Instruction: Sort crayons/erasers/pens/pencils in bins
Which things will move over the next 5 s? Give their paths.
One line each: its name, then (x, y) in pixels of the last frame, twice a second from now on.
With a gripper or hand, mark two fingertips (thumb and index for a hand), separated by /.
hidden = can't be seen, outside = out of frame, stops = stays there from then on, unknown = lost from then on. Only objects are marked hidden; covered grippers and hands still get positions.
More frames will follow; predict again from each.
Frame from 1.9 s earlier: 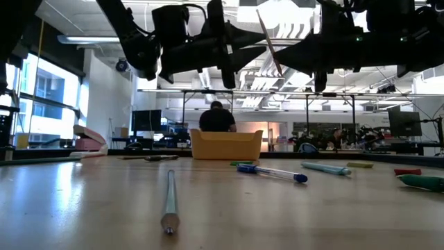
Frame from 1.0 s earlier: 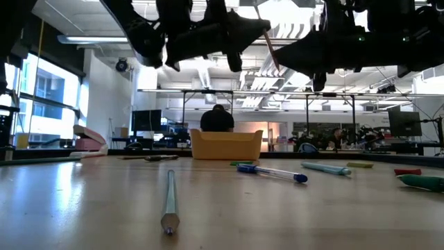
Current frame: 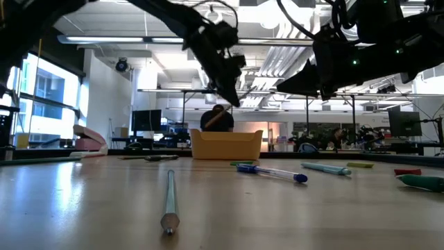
red pencil: (230, 107) (228, 135) hidden hidden hidden hidden hidden hidden hidden hidden hidden
human hand: outside (19, 74)/(47, 90) (33, 112)/(49, 124) (19, 40)/(35, 48) outside outside outside outside outside outside outside
robot's left gripper: (237, 106)/(237, 106) (231, 137)/(231, 137) (230, 143)/(230, 143) (226, 140)/(226, 140) (221, 99)/(221, 99) (176, 104)/(176, 104) (154, 126)/(154, 126) (153, 134)/(157, 133) (145, 152)/(153, 151) (149, 164)/(154, 165) (144, 162)/(145, 162)

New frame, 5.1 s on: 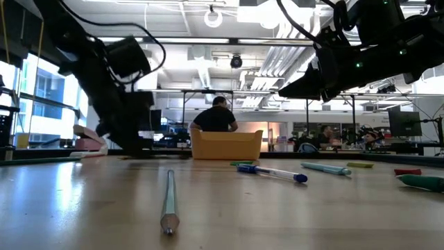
black pen: (162, 153) (169, 118) (176, 82) (185, 66) (196, 64) (206, 62) (292, 45) (378, 28) hidden hidden hidden
robot's left gripper: (142, 156)/(142, 156) (153, 125)/(153, 124) (165, 84)/(165, 83) (178, 61)/(178, 60) (196, 62)/(196, 61) (201, 68)/(201, 66) (198, 81)/(199, 72) (197, 83)/(198, 79) (197, 84)/(197, 82) (196, 87)/(196, 86) (196, 87)/(196, 87)
robot's right gripper: (278, 94)/(278, 94) (282, 106)/(282, 106) (262, 78)/(262, 78) (217, 49)/(222, 60) (206, 41)/(215, 56) (211, 47)/(213, 51) (227, 38)/(227, 38) (320, 44)/(321, 45) outside outside outside

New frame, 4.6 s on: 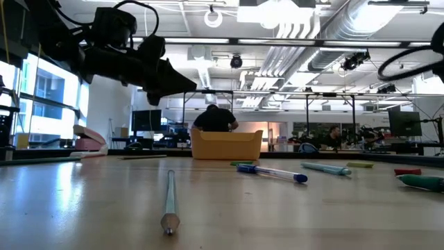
yellow eraser: (360, 165) (360, 165) (360, 165) (360, 165) (360, 165) (360, 165) (358, 163) (355, 161) (345, 158) (303, 136) (252, 96)
robot's left gripper: (196, 87)/(196, 87) (196, 87)/(196, 87) (194, 91)/(195, 91) (186, 93)/(186, 93) (186, 94)/(186, 94) (186, 94)/(186, 93) (186, 94)/(186, 93) (186, 95)/(186, 95) (185, 97)/(185, 97) (188, 91)/(188, 90) (213, 78)/(211, 70)
robot's right gripper: outside outside outside (343, 64)/(343, 64) (311, 126)/(311, 126) (369, 152)/(377, 152) (362, 161)/(373, 162) (361, 169)/(373, 170) (361, 169)/(363, 169) (302, 134)/(302, 134) (248, 91)/(248, 91)

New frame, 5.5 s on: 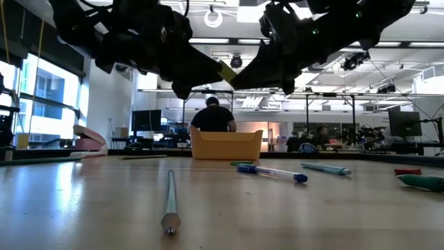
yellow eraser: (228, 73) (228, 70) (213, 62) (109, 45) (10, 33) hidden hidden hidden hidden hidden hidden
robot's left gripper: (222, 76)/(220, 68) (224, 66)/(224, 64) (208, 58)/(207, 57) (124, 38)/(124, 37) outside outside outside outside outside outside (57, 36)/(57, 36)
robot's right gripper: (233, 85)/(233, 85) (231, 81)/(232, 82) (265, 92)/(268, 95) (274, 105)/(274, 105) (278, 107)/(278, 107) (273, 101)/(273, 101) stops

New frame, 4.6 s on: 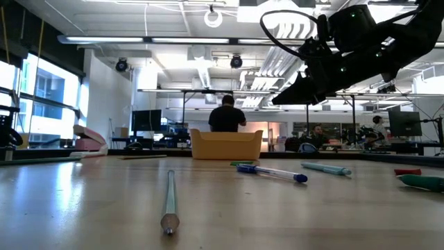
robot's left gripper: outside (98, 45)/(98, 44) (169, 47)/(169, 47) (178, 46)/(178, 46) (157, 57)/(157, 57) (152, 58)/(152, 58) (153, 56)/(153, 56) (154, 63)/(154, 63) (154, 64)/(154, 64) (154, 72)/(154, 72) (154, 79)/(154, 79)
robot's right gripper: (272, 102)/(272, 102) (272, 102)/(272, 102) (272, 101)/(272, 101) (273, 104)/(273, 104) (269, 94)/(269, 94) (268, 92)/(268, 92) (262, 88)/(262, 88) (282, 86)/(282, 86) (307, 93)/(315, 98) (318, 134)/(330, 137) (313, 161)/(326, 163)

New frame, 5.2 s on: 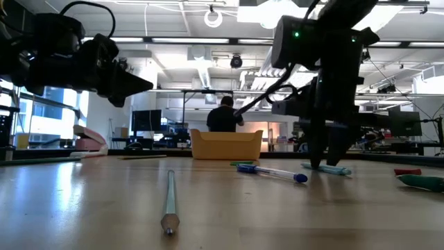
light blue pen: (326, 169) (334, 169) (338, 109) (372, 49) (430, 33) hidden hidden hidden hidden hidden hidden
robot's right gripper: (316, 169)/(328, 170) (326, 171)/(327, 171) (316, 119)/(318, 120) (354, 52)/(356, 53) outside outside outside outside outside outside outside

